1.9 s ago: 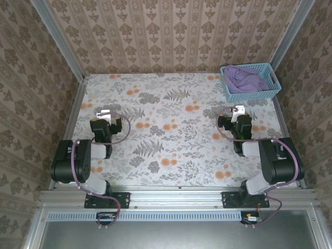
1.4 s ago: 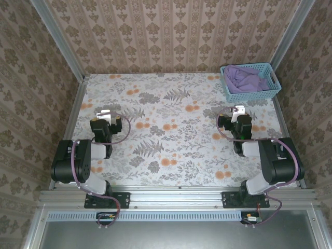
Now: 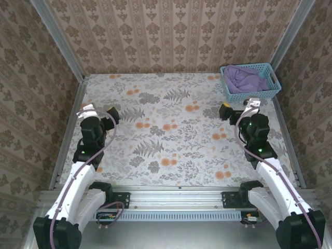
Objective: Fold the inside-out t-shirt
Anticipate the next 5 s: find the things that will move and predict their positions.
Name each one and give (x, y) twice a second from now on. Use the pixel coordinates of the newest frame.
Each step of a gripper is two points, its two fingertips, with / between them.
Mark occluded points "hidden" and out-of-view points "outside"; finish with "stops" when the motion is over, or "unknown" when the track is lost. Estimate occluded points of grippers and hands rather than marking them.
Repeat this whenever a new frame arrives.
purple t-shirt: (244, 80) (244, 80) (244, 80) (244, 80) (244, 80) (245, 79) (224, 89) (198, 102) (177, 115) (173, 127) (169, 140)
light blue plastic basket: (251, 81) (251, 81) (251, 81) (251, 81) (251, 81) (248, 84) (246, 86) (244, 87) stops
robot's left gripper: (92, 116)/(110, 109) (103, 125)/(120, 118) (112, 127)/(130, 123) (113, 127)/(131, 123) (114, 126)/(132, 123) (113, 126)/(131, 122) (113, 126)/(131, 123) (113, 126)/(131, 122) (111, 127)/(129, 123) (139, 127)/(157, 128) (168, 111)/(182, 114)
robot's right gripper: (225, 103)/(244, 103) (221, 91)/(239, 96) (230, 77)/(248, 82) (239, 84)/(254, 88) (243, 84)/(244, 84) (248, 64)/(249, 64) (242, 54)/(243, 54) (232, 35)/(233, 35) (182, 84)/(185, 83) (202, 131)/(215, 131) (201, 138)/(213, 140)

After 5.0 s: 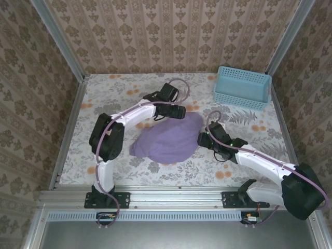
purple t-shirt: (169, 140) (163, 140) (154, 140) (150, 146) (147, 148) (158, 147) (169, 146) (168, 146) (166, 146) (164, 146) (163, 145)
robot's left gripper: (168, 111)/(181, 114) (177, 115)/(177, 115) (138, 131)/(139, 131) (131, 151)/(131, 151) (130, 129)/(130, 129) (115, 95)/(115, 95) (137, 155)/(138, 155) (131, 152)/(138, 151) (115, 137)/(128, 130) (123, 131)/(129, 127) (124, 128)/(124, 128)
robot's right gripper: (201, 138)/(213, 140) (197, 139)/(207, 142) (185, 137)/(194, 139) (163, 133)/(173, 133) (168, 126)/(168, 126) (191, 94)/(192, 94) (191, 156)/(197, 154) (200, 128)/(212, 129) (205, 130)/(206, 130) (216, 143)/(216, 143) (217, 137)/(217, 137)

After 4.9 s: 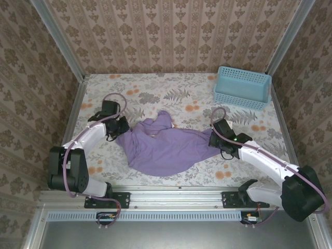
purple t-shirt: (164, 146) (162, 132) (160, 124) (144, 139) (111, 153) (90, 164) (89, 167) (106, 161) (148, 146) (150, 147) (152, 148)
robot's left gripper: (125, 129)/(125, 129) (89, 94)/(90, 94) (78, 102)/(78, 102) (38, 97)/(39, 97) (86, 111)/(86, 111) (59, 133)/(60, 133) (58, 136)/(58, 136) (66, 131)/(66, 130) (92, 129)/(93, 129) (96, 144)/(97, 144) (97, 144)/(97, 143)
robot's right gripper: (216, 138)/(217, 138) (238, 101)/(239, 101) (262, 101)/(262, 101) (305, 90)/(305, 90) (180, 136)/(189, 133) (120, 145)/(128, 140) (108, 152)/(114, 149) (139, 143)/(139, 143) (206, 147)/(207, 147) (216, 142)/(227, 146) (206, 148)/(216, 152)

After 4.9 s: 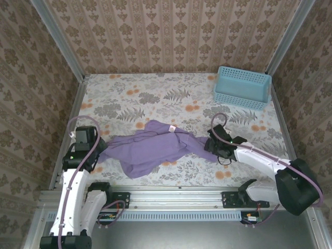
purple t-shirt: (153, 148) (152, 147) (159, 136) (178, 131) (175, 137) (165, 134) (164, 129) (163, 124) stops
robot's left gripper: (97, 144)/(97, 143) (98, 139)/(98, 138) (83, 112)/(83, 112) (39, 102)/(39, 102) (57, 74)/(58, 74) (101, 87)/(101, 86) (109, 79)/(110, 79) (99, 78)/(113, 71) (111, 129)/(128, 122) (143, 156)/(159, 161) (155, 167)/(166, 171)
robot's right gripper: (209, 146)/(219, 150) (214, 143)/(214, 143) (238, 112)/(238, 113) (314, 95)/(314, 95) (290, 64)/(291, 65) (228, 80)/(229, 80) (212, 68)/(212, 68) (206, 68)/(220, 70) (189, 128)/(205, 125) (203, 160)/(218, 160) (206, 159)/(222, 161)

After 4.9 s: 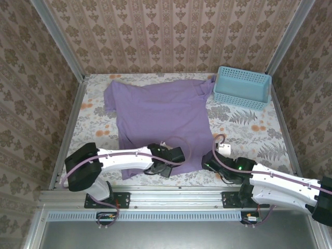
purple t-shirt: (163, 124) (163, 124) (163, 124) (163, 124) (163, 124) (163, 123) (164, 122) (164, 121) (163, 118) (162, 115) (162, 115)
robot's left gripper: (154, 166)/(165, 170) (160, 170)/(165, 172) (160, 170)/(163, 171) (156, 172)/(163, 174) (161, 170)/(161, 171) (165, 148)/(165, 148) (164, 131)/(164, 131) (163, 127)/(164, 127) (162, 119)/(162, 119) (159, 109)/(159, 109) (163, 104)/(163, 104)
robot's right gripper: (206, 159)/(221, 161) (207, 159)/(222, 161) (208, 158)/(223, 161) (208, 158)/(224, 161) (209, 159)/(224, 161) (199, 156)/(214, 155) (166, 168)/(179, 159) (164, 158)/(176, 150) (165, 146)/(177, 139) (160, 124)/(175, 122) (160, 112)/(176, 114)

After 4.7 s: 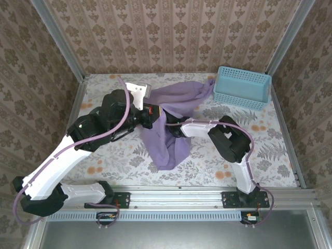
purple t-shirt: (162, 114) (162, 115) (162, 117) (158, 126) (158, 136) (163, 145) (165, 147) (166, 148) (159, 141) (162, 144) (161, 144)
robot's left gripper: (159, 108)/(160, 108) (169, 101)/(169, 101) (168, 95)/(169, 95) (125, 78)/(125, 78) (111, 100)/(111, 100) (118, 119)/(127, 118) (153, 143)/(165, 147) (159, 143)/(160, 143) (140, 123)/(140, 123) (149, 136)/(149, 136) (148, 135)/(148, 135)
robot's right gripper: (160, 117)/(177, 117) (160, 112)/(176, 113) (164, 111)/(173, 111) (168, 129)/(168, 129) (168, 143)/(168, 143) (168, 145)/(168, 145) (173, 147)/(173, 147) (178, 148)/(178, 147) (190, 150)/(190, 150) (172, 148)/(183, 143) (174, 150)/(175, 150)

